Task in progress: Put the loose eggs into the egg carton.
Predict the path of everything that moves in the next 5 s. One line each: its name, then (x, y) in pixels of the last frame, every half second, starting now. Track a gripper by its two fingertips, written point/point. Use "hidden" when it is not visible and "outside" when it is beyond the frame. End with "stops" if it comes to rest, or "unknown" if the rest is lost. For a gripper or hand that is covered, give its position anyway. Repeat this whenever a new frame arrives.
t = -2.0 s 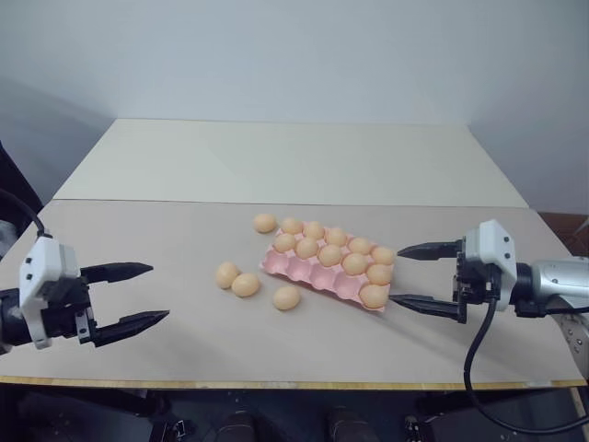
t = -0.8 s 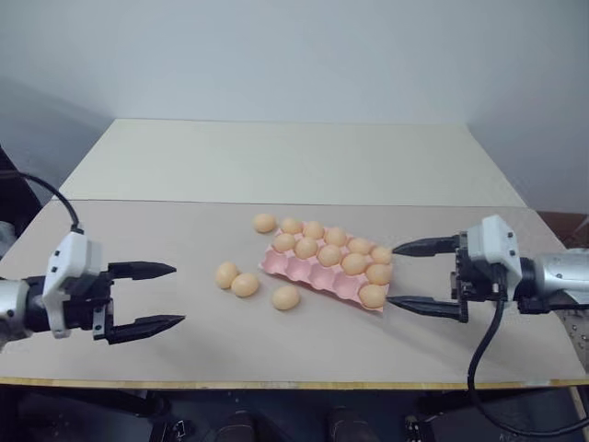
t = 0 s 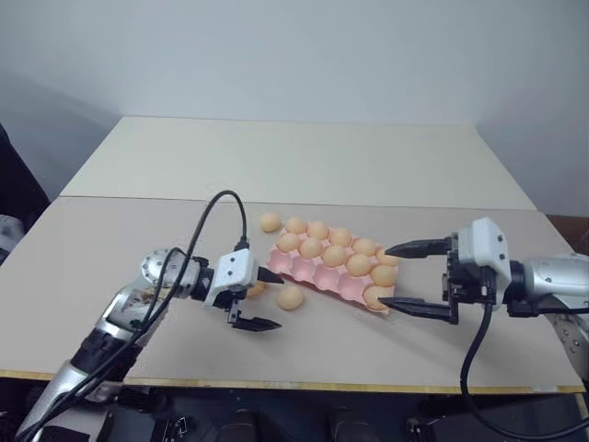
brown egg: (290, 296) (292, 308) (294, 308) (291, 308) (291, 308) (293, 307) (333, 278) (351, 275) (352, 281) stops
left gripper: (284, 282)/(282, 326) (294, 292)/(291, 318) (296, 292)/(293, 309) (299, 283)/(295, 302) (301, 287)/(294, 320) (299, 293)/(296, 318) (336, 266)/(339, 289) (315, 252)/(318, 281) (253, 240)/(256, 278) (175, 252)/(180, 296) (185, 257)/(192, 303)
right gripper: (385, 252)/(377, 299) (390, 252)/(381, 299) (392, 251)/(381, 298) stops

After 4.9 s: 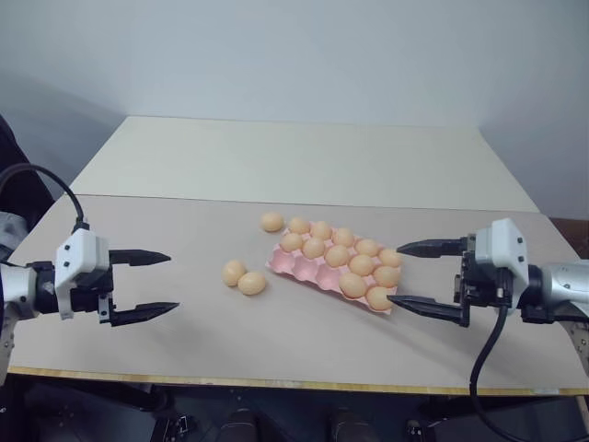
brown egg: (251, 283) (251, 283) (251, 284) (252, 279) (263, 250) (312, 257) (326, 272) stops
left gripper: (171, 258)/(179, 304) (242, 256)/(242, 298) (256, 269)/(255, 297) (265, 272)/(263, 290) (278, 240)/(278, 260) (326, 249)/(326, 268) (342, 248)/(341, 283) (269, 223)/(272, 264) (208, 239)/(216, 281) (167, 259)/(179, 301) (214, 248)/(229, 281)
right gripper: (396, 250)/(387, 296) (395, 247)/(386, 295) (399, 247)/(388, 295) (403, 246)/(390, 294) (403, 244)/(389, 291) (402, 246)/(388, 292) (402, 247)/(386, 293) (398, 244)/(384, 291) (404, 248)/(394, 295) (410, 251)/(405, 299) (408, 252)/(404, 303)

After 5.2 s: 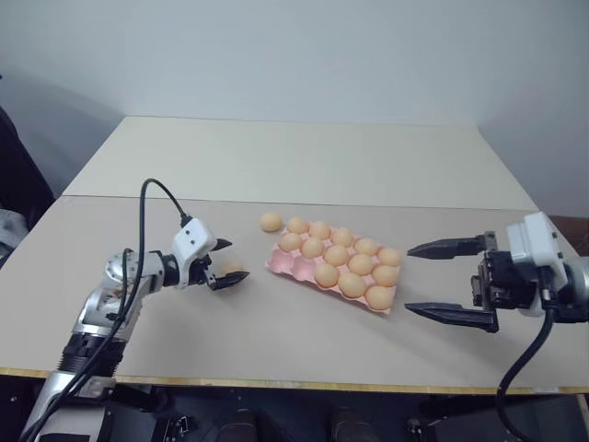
brown egg: (231, 273) (233, 270) (266, 262) (310, 254) (306, 264) stops
left gripper: (233, 243)/(249, 273) (246, 256)/(257, 272) (283, 250)/(290, 268) (331, 242)/(335, 264) (276, 241)/(285, 276) (208, 245)/(218, 285) (185, 234)/(200, 275) (213, 204)/(237, 236) (255, 191)/(278, 214) (264, 202)/(287, 222) (266, 209)/(285, 227)
right gripper: (407, 252)/(404, 305) (410, 250)/(406, 304) (412, 250)/(404, 302) (412, 250)/(402, 301) (411, 249)/(402, 300) (408, 250)/(400, 299) (407, 244)/(398, 290) (405, 236)/(392, 282) (408, 238)/(393, 285) (415, 241)/(396, 288) (415, 243)/(396, 290)

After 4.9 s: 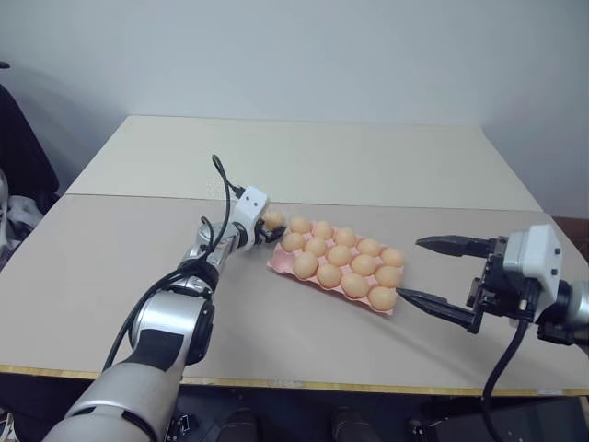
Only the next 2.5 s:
brown egg: (273, 221) (271, 222) (275, 235) (280, 249) (282, 258) (279, 258)
left gripper: (266, 209)/(286, 227) (264, 211)/(279, 226) (272, 223)/(282, 242) (280, 235)/(285, 258) (273, 234)/(277, 264) (225, 211)/(234, 246)

